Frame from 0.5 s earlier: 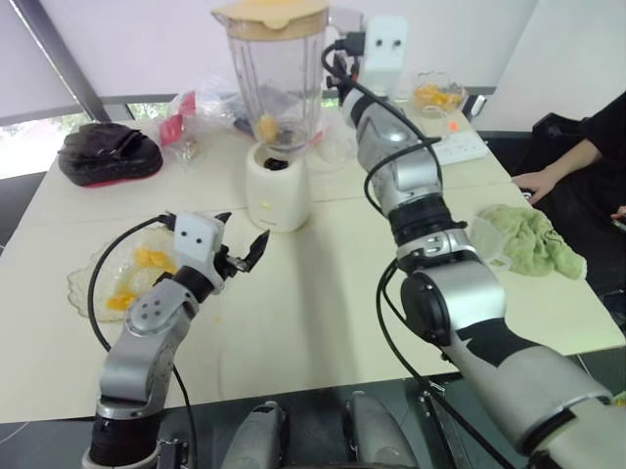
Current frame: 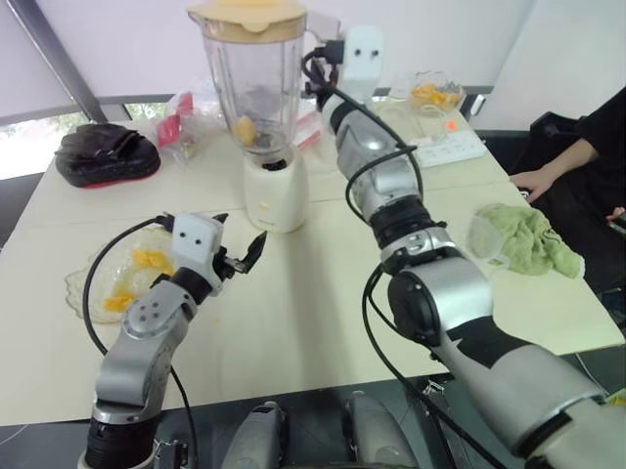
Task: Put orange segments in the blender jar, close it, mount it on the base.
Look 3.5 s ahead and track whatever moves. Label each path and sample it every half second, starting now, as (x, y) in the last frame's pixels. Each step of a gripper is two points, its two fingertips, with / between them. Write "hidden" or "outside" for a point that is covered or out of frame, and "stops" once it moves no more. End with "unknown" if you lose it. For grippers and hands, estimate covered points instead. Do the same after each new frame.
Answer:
clear blender jar with yellow lid: (258, 72) (266, 75) (273, 79) (267, 83) (272, 84) (271, 95) stops
left gripper: (228, 213)/(266, 232) (236, 214)/(274, 235) (245, 216)/(282, 238) (246, 222)/(284, 244) (248, 226)/(286, 248) (251, 227)/(287, 249) (253, 226)/(290, 249) (259, 224)/(294, 247)
right gripper: (316, 61)/(328, 60) (323, 65)/(334, 64) (329, 69)/(341, 68) (323, 74)/(335, 73) (327, 76)/(338, 75) (324, 92)/(337, 90) (321, 97)/(344, 94) (308, 107)/(355, 102)

